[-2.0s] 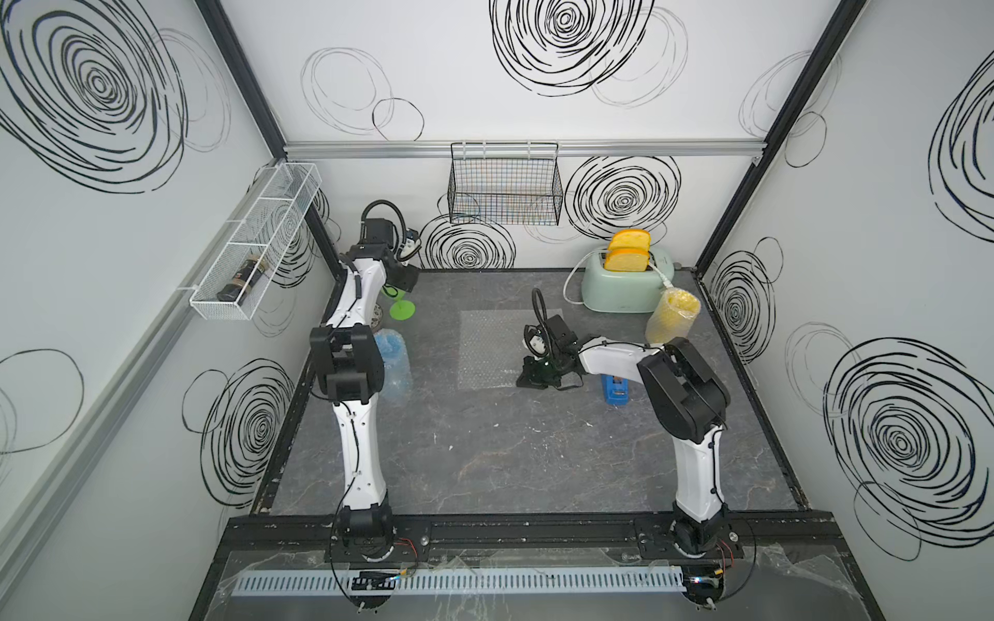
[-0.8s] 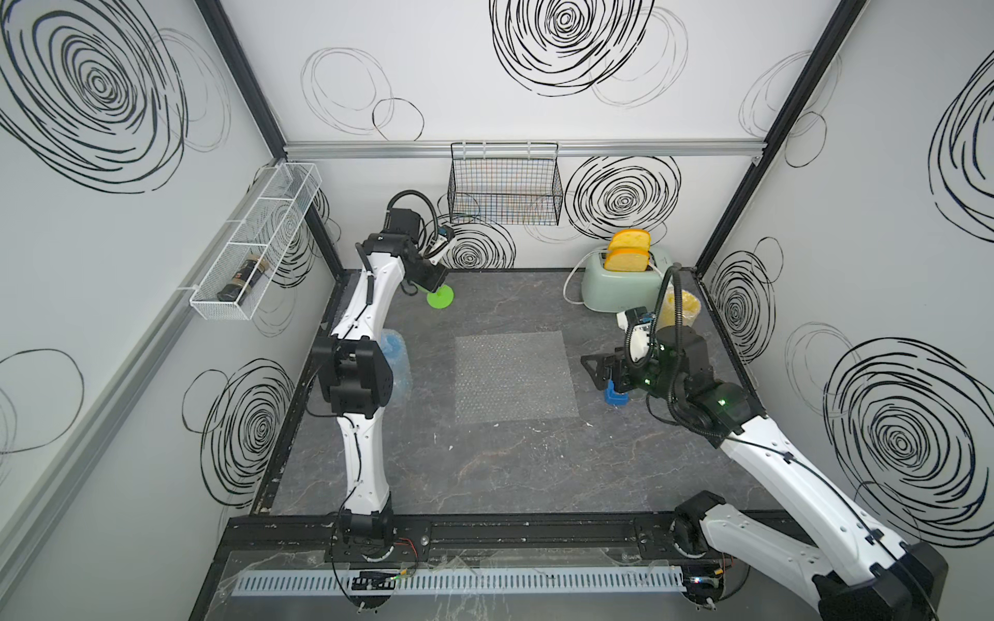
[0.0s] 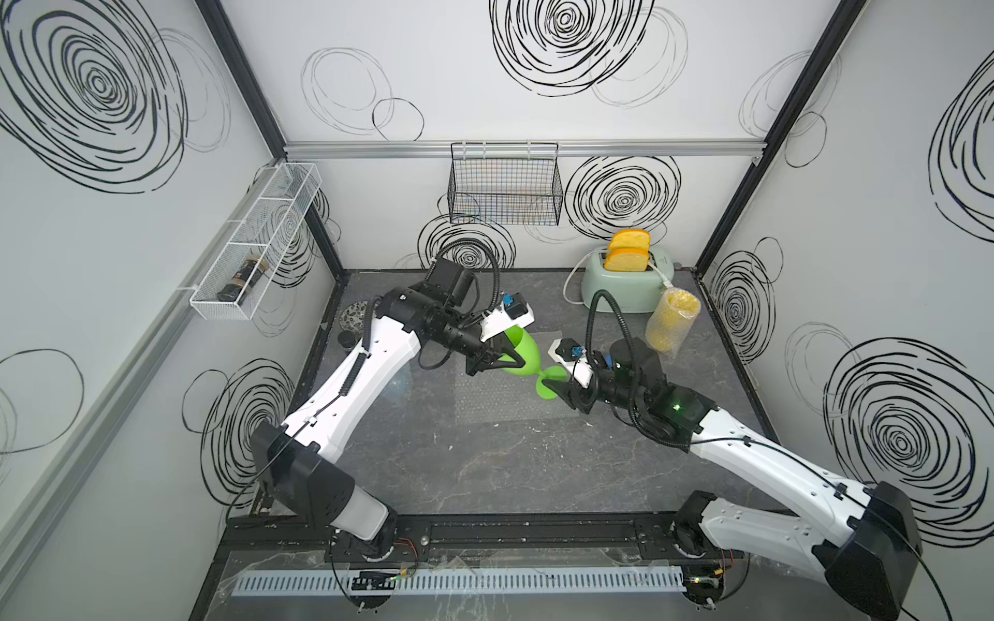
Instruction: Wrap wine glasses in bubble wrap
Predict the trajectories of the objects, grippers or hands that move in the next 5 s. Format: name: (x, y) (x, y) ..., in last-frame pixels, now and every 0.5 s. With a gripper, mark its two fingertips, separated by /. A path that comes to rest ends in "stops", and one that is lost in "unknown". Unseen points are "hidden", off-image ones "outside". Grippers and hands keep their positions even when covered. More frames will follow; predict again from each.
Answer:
green plastic wine glass: (530, 360) (531, 365) (525, 346) (522, 368) (522, 380) (519, 396) stops
clear bubble wrap sheet: (514, 376) (514, 376) (514, 379) (514, 379) (512, 389) (509, 402) stops
robot's left gripper: (522, 362)/(522, 363) (526, 357)/(527, 376) (492, 304)/(515, 329) (475, 346)/(501, 349) (484, 353)/(510, 356) (492, 372)/(517, 370) (499, 379)/(520, 376) stops
robot's right gripper: (542, 382)/(555, 359) (534, 381)/(536, 377) (526, 372)/(529, 372) (521, 388)/(524, 389) (518, 413)/(521, 414) (517, 418)/(520, 419) (520, 419)/(534, 424) (563, 401)/(578, 407) (557, 412)/(571, 418) (542, 403)/(550, 410) (550, 399)/(554, 403)

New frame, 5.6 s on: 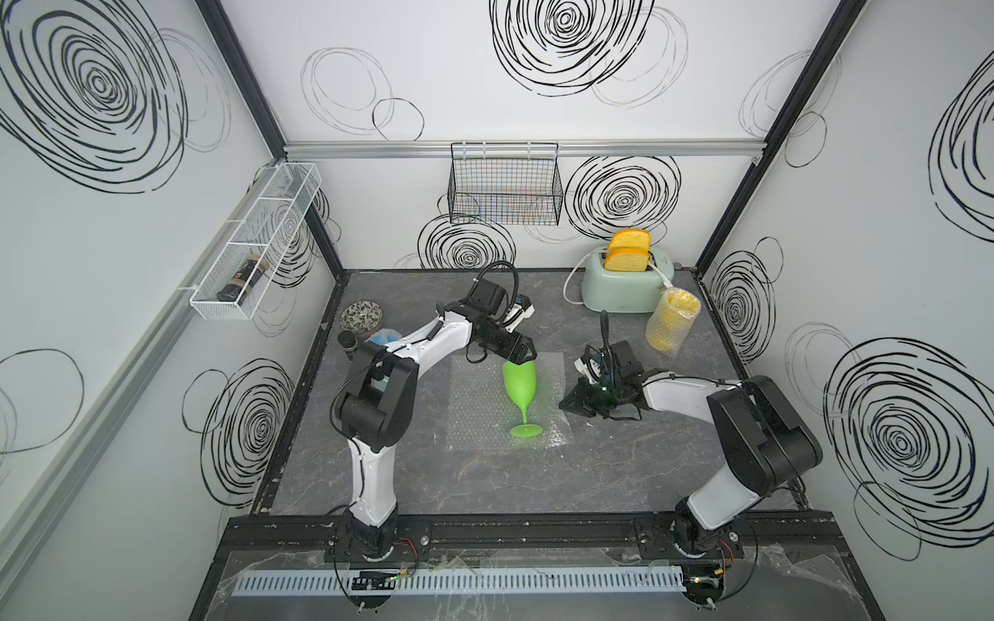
green plastic wine glass: (522, 394) (524, 401) (534, 415) (536, 417) (536, 416) (538, 414) stops
clear bubble wrap sheet: (508, 402) (509, 407) (511, 426) (514, 429) (517, 428) (520, 423) stops
robot's left gripper: (515, 346)/(536, 356) (524, 366)/(538, 374) (535, 375)/(538, 377) (538, 382)/(541, 383) (492, 407)/(504, 414) (486, 415)/(498, 420) (479, 401)/(492, 406) (477, 399)/(491, 406) (475, 397)/(490, 404) (476, 397)/(492, 405) (477, 391)/(499, 402)
robot's right gripper: (559, 407)/(561, 408) (562, 410)/(563, 410) (566, 412)/(566, 412) (571, 418)/(574, 419) (557, 405)/(568, 406) (576, 410)/(593, 411) (564, 413)/(581, 414) (537, 423)/(549, 425) (540, 429)/(544, 430) stops

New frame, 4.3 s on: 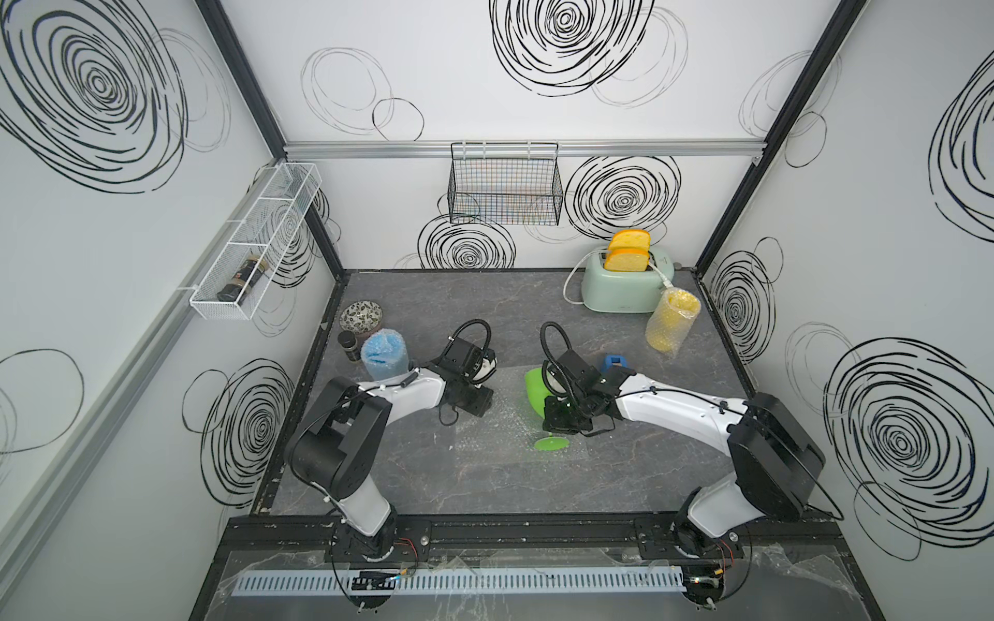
green plastic wine glass: (544, 407) (545, 411) (540, 411) (543, 411) (542, 411) (540, 411) (537, 412) (527, 414) stops
robot's left gripper: (475, 397)/(491, 405) (476, 397)/(493, 406) (494, 366)/(521, 379) (507, 387)/(534, 392) (513, 391)/(541, 396) (507, 394)/(535, 396) (509, 393)/(536, 396) (507, 394)/(534, 395) (506, 391)/(533, 388) (505, 393)/(526, 391) (507, 393)/(525, 391)
robot's right gripper: (544, 428)/(549, 428) (544, 435)/(548, 435) (537, 432)/(553, 433) (573, 402)/(588, 406) (573, 414)/(587, 419) (562, 412)/(568, 415) (557, 411)/(558, 412) (538, 409)/(539, 409) (526, 415)/(528, 415) (524, 414)/(529, 415) (536, 386)/(549, 392)

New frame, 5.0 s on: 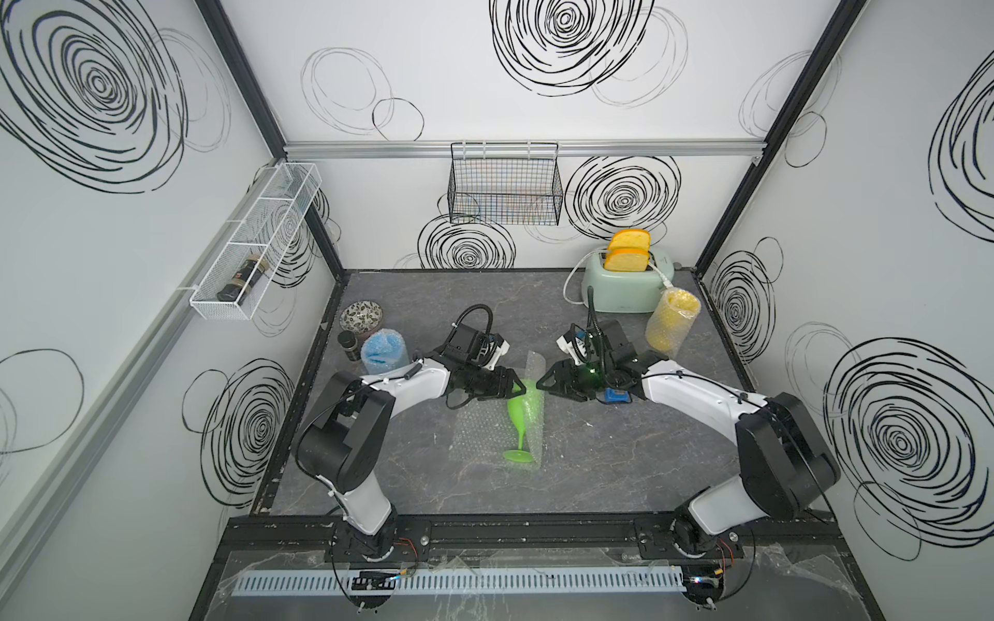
robot's left gripper: (507, 393)/(525, 391) (509, 392)/(525, 391) (506, 390)/(527, 390) (517, 432)/(527, 433) (522, 437)/(523, 437) (513, 439)/(513, 439) (488, 414)/(501, 413) (453, 406)/(474, 403) (468, 406)/(479, 403) (473, 403)/(482, 399) (468, 420)/(481, 411)

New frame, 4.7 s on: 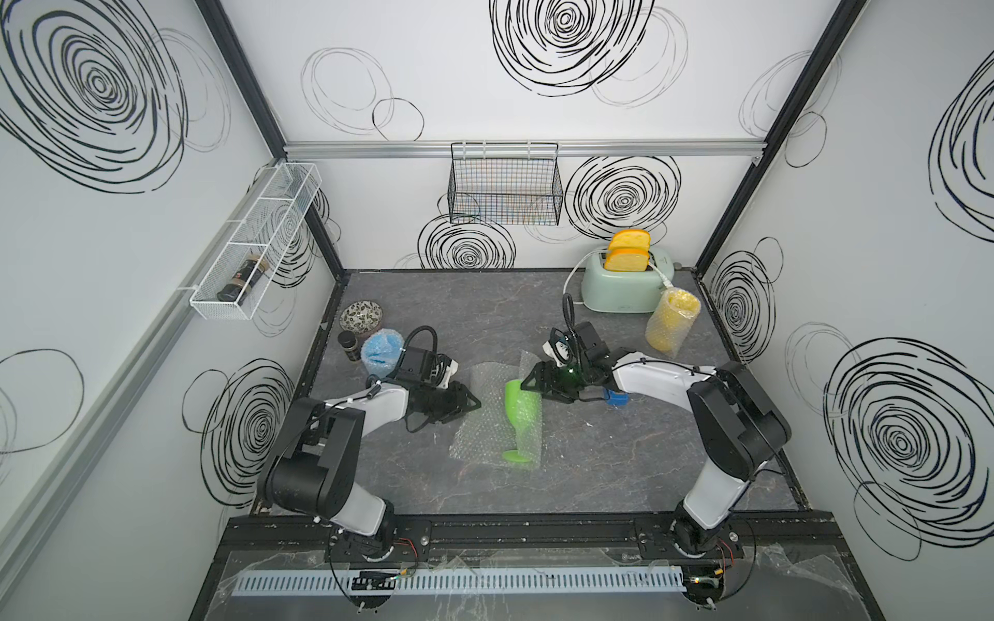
robot's left gripper: (470, 410)/(480, 404) (468, 412)/(478, 404) (471, 395)/(472, 394) (497, 386)/(497, 386) (514, 388)/(514, 388) (519, 395)/(522, 392) (520, 395)/(525, 392) (520, 394)/(525, 391) (520, 394)/(526, 391) (516, 392)/(529, 387) (491, 395)/(517, 388)
robot's right gripper: (522, 388)/(540, 396) (522, 388)/(540, 396) (521, 388)/(539, 395) (519, 388)/(538, 396) (518, 389)/(537, 397) (518, 390)/(537, 398) (525, 390)/(545, 399) (518, 408)/(533, 413) (526, 411)/(527, 412) stops

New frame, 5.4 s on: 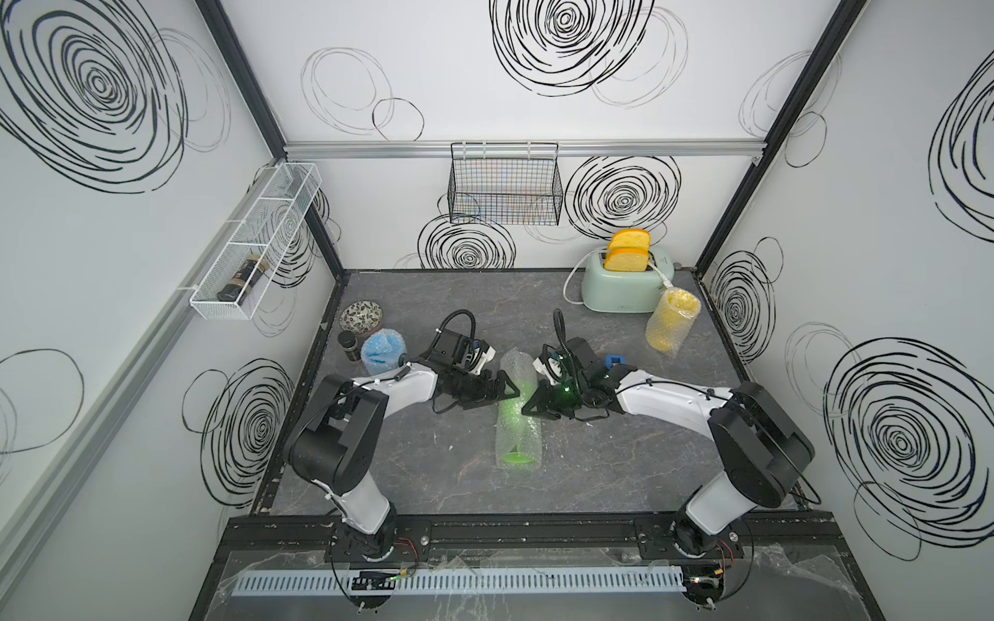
robot's right gripper: (523, 412)/(524, 412) (522, 412)/(523, 413) (514, 423)/(526, 427) (518, 433)/(519, 434) (521, 441)/(523, 441) (573, 387)/(588, 394) (612, 381)/(629, 392) (605, 379)/(616, 388) (609, 378)/(614, 384) (604, 377)/(607, 382) (603, 377)/(603, 377)

